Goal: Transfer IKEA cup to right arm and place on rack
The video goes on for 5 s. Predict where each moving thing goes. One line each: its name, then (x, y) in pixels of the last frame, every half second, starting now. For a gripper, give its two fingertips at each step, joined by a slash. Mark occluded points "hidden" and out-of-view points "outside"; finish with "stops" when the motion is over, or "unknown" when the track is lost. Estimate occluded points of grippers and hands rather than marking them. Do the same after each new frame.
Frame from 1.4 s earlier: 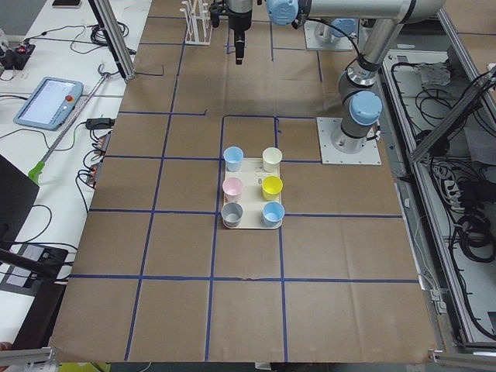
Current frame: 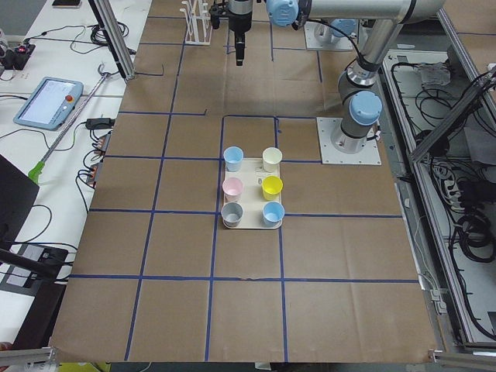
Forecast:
light blue cup: (233, 159) (233, 159) (233, 159) (233, 159) (233, 159) (233, 159) (233, 159) (233, 159) (230, 155) (225, 149) (214, 134)
robot's left gripper: (239, 66)/(239, 51) (237, 76)/(238, 59) (244, 106)/(246, 88) (243, 121)/(245, 102) (236, 139)/(237, 121) (236, 151)/(238, 133) (237, 158)/(238, 140) (238, 159)/(239, 142) (238, 153)/(238, 150) (232, 148)/(232, 147) (217, 127)/(217, 127)

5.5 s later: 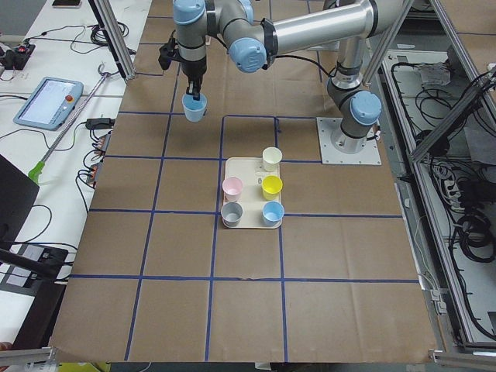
light blue cup: (195, 107) (182, 86) (180, 63) (185, 39) (195, 29) (204, 19) (210, 19) stops
robot's left gripper: (196, 96)/(196, 95) (181, 71)/(182, 70) (182, 47)/(183, 46) (193, 34)/(193, 33) (207, 17)/(208, 16) (215, 13)/(216, 12) (219, 15)/(219, 15) stops
robot's right gripper: (259, 1)/outside (259, 2)/outside (256, 1)/outside outside (229, 5)/(234, 5) (228, 6)/(236, 15) (228, 0)/(237, 15) (222, 11)/(232, 26) (213, 6)/(224, 23) (207, 8)/(219, 25) (207, 10)/(218, 27)

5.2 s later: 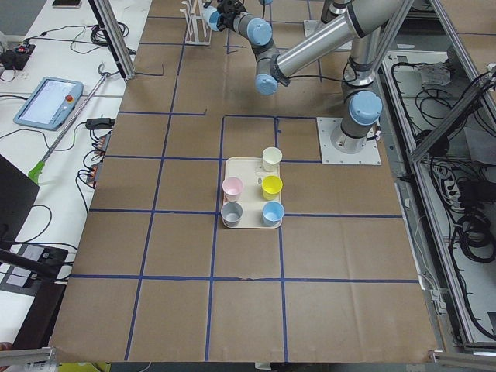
light blue cup: (212, 19) (212, 19) (212, 19) (212, 19) (209, 19) (205, 18) (192, 6) (186, 3) (180, 0) stops
robot's left gripper: (221, 13)/(222, 13) (221, 13)/(222, 12) (221, 13)/(222, 12) (218, 13)/(224, 7) (212, 21)/(225, 5) (207, 34)/(218, 16) (204, 53)/(208, 31) (212, 65)/(209, 45) (231, 68)/(227, 52) (234, 70)/(232, 55) (238, 73)/(237, 58)
robot's right gripper: (207, 10)/(218, 27) (206, 11)/(218, 28) (207, 15)/(215, 27) (206, 15)/(215, 27) (206, 15)/(214, 27) (197, 13)/(203, 23) (187, 4)/(189, 4) outside outside outside outside

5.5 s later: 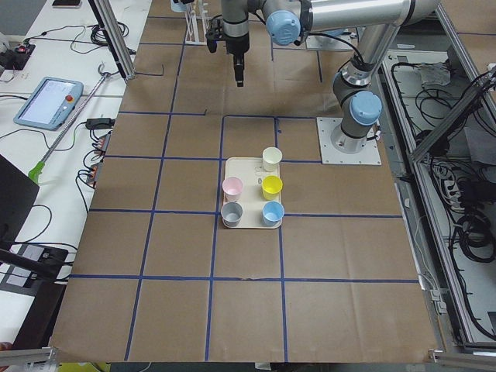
light blue cup: (178, 3) (180, 8) (183, 13) (184, 17) stops
cream cup: (272, 159) (272, 159) (272, 159) (272, 159) (272, 159) (272, 159) (270, 158) (265, 155) (261, 153) (238, 130) (206, 97)
robot's left gripper: (247, 105)/(247, 87) (268, 126)/(268, 107) (274, 134)/(273, 115) (273, 147)/(272, 129) (274, 154)/(273, 136) (275, 158)/(275, 141) (276, 157)/(275, 145) (274, 152)/(274, 152) (264, 147)/(264, 146) (239, 120)/(239, 119) (207, 82)/(207, 81)
robot's right gripper: (177, 4)/outside (178, 8)/outside (178, 6)/outside outside outside outside outside outside outside outside/(196, 9) (196, 0)/(204, 16)

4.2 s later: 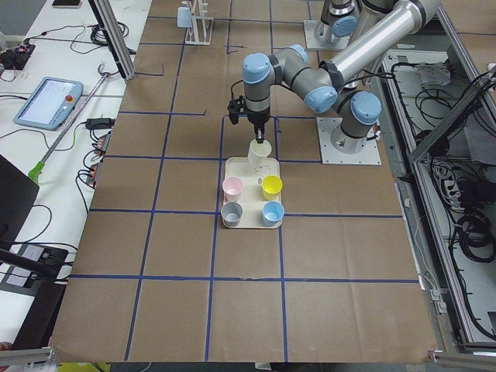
cream cup: (259, 152) (224, 116) (200, 89) (185, 69) (181, 54) (179, 41) (183, 31) (193, 26) (199, 23) stops
robot's left gripper: (257, 138)/(257, 137) (224, 106)/(224, 105) (199, 69)/(199, 69) (186, 54)/(186, 53) (186, 49)/(186, 49) (182, 40)/(182, 39) (196, 25)/(196, 25) (208, 22)/(208, 22) (211, 21)/(211, 20) stops
robot's right gripper: outside/(191, 2) outside/(199, 13) outside/(206, 15) outside/(208, 15) outside/(208, 16) outside/(208, 16) (199, 3)/(207, 21) (196, 7)/(204, 25) (195, 10)/(203, 27) stops

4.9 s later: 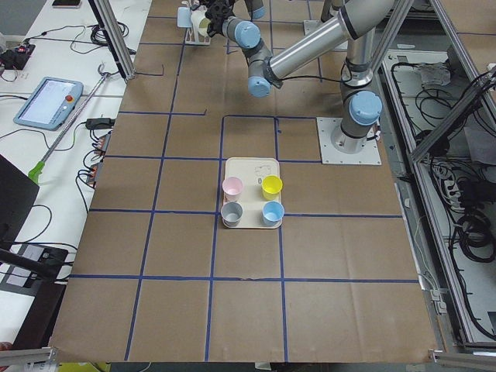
cream cup: (201, 22) (201, 22) (201, 22) (201, 22) (201, 21) (201, 21) (198, 15) (193, 7) hidden hidden hidden
robot's left gripper: (212, 20)/(212, 19) (212, 20)/(212, 19) (212, 19)/(212, 19) (211, 19)/(212, 18) (206, 23)/(213, 14) (207, 29)/(220, 11) (217, 40)/(228, 20) (215, 52)/(219, 29) (220, 65)/(217, 43) (219, 59)/(217, 42) (226, 63)/(225, 47)
robot's right gripper: (194, 12)/(202, 29) (194, 15)/(202, 31) (193, 17)/(199, 29) (193, 16)/(199, 28) (193, 16)/(199, 28) (193, 16)/(199, 28) (189, 9)/(194, 21) outside/(187, 6) outside outside outside

